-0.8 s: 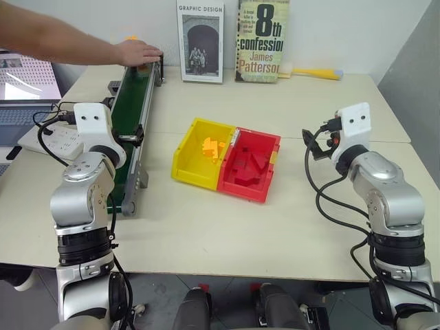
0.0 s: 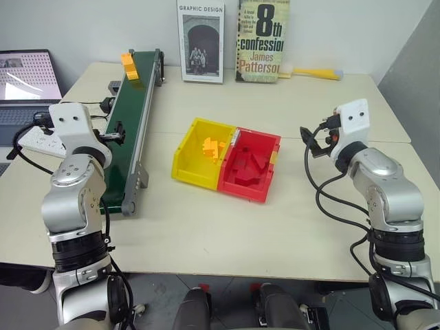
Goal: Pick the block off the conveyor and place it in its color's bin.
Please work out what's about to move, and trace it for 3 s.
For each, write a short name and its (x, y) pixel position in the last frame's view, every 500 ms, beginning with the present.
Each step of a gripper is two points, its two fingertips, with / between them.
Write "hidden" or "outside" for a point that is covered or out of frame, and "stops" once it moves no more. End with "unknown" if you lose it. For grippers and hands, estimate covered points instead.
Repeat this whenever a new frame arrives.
orange toy block: (129, 67) (125, 80) (120, 95) (113, 113) (108, 132) (142, 125) (188, 120)
left gripper: (81, 122)/(120, 122) (79, 123)/(117, 123) (80, 124)/(118, 123) (83, 127)/(120, 125) (93, 133)/(118, 130) (137, 121)/(154, 119) (187, 114)/(203, 117)
right gripper: (300, 127)/(335, 113) (268, 138)/(286, 111) (257, 143)/(270, 112) (257, 144)/(269, 112) (258, 143)/(270, 112) (269, 150)/(282, 117) (272, 163)/(284, 126)

